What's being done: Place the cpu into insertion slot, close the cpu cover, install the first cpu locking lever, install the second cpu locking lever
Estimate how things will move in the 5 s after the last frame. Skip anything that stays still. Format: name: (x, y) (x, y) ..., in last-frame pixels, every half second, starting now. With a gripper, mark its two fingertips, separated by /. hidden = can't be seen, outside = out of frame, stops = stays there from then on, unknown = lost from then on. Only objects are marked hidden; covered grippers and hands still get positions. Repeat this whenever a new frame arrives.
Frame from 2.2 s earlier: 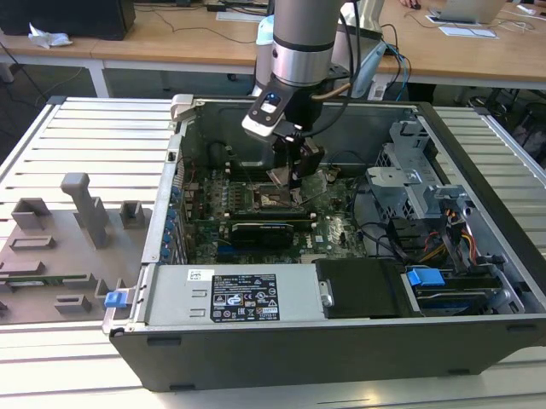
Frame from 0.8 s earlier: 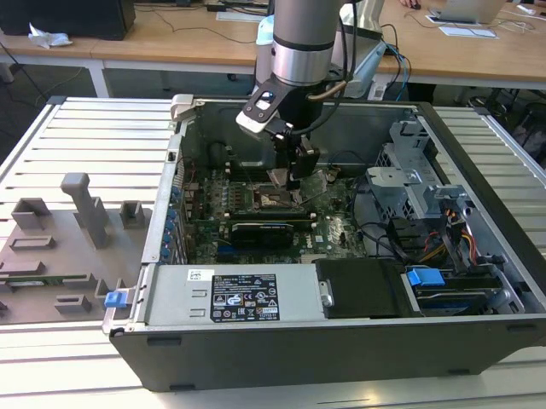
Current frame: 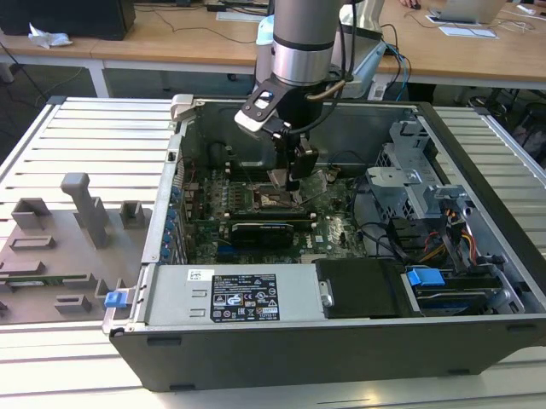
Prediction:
gripper: (291, 189)/(282, 173) (290, 190)/(283, 173) (290, 191)/(283, 174) (289, 191)/(283, 174) (287, 191)/(284, 174) (287, 191)/(284, 174) (287, 189)/(284, 172) (286, 184)/(283, 168) (285, 180)/(282, 164) (285, 182)/(282, 166) (284, 185)/(282, 169)

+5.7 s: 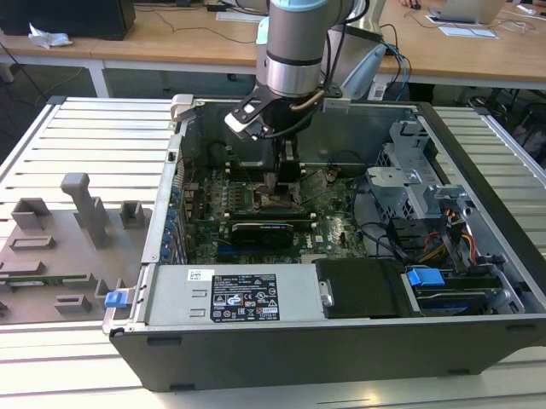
silver square CPU: (277, 181) (276, 185) (274, 190) (274, 192) stops
gripper: (281, 192)/(278, 176) (279, 198)/(277, 182) (277, 201)/(275, 185) (277, 204)/(275, 188) (277, 206)/(275, 189) (277, 206)/(275, 190) (277, 206)/(275, 190) (277, 207)/(275, 190) (277, 207)/(275, 189) (278, 203)/(275, 184) (278, 190)/(276, 182)

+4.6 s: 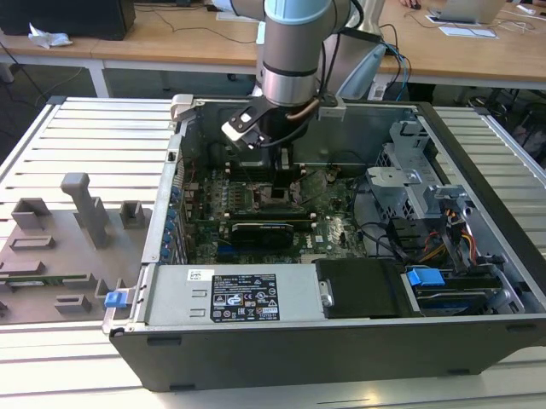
gripper: (278, 200)/(275, 183) (278, 187)/(277, 181) (278, 173)/(278, 173) (279, 162)/(279, 162) (280, 160)/(280, 160) (280, 160)/(280, 160) (281, 160)/(281, 160) (289, 161)/(289, 161) (296, 161)/(296, 161) (300, 162)/(300, 161) (305, 162)/(304, 162)

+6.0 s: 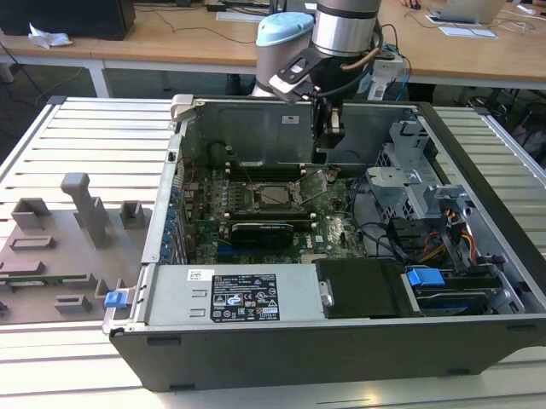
gripper: (317, 163)/(317, 163) (323, 163)/(323, 163) (326, 164)/(326, 164) (326, 165)/(326, 165) (328, 168)/(328, 168) (335, 168)/(335, 168) (344, 168)/(344, 168) (349, 168)/(349, 168) stops

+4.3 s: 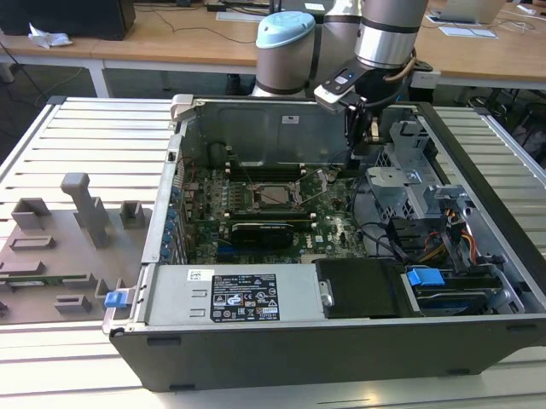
metal CPU socket cover: (312, 186) (312, 186) (312, 186) (312, 186) (312, 186) (312, 186) (312, 186) (312, 186) (312, 186) (289, 192) (275, 196)
gripper: (351, 169)/(351, 169) (352, 169)/(352, 169) (354, 170)/(353, 170) (355, 170)/(354, 170) (355, 171)/(355, 171) (354, 174)/(354, 174) (353, 177)/(353, 177) (349, 179)/(349, 179) (342, 182)/(341, 182) (326, 183)/(326, 183) (318, 183)/(318, 183)

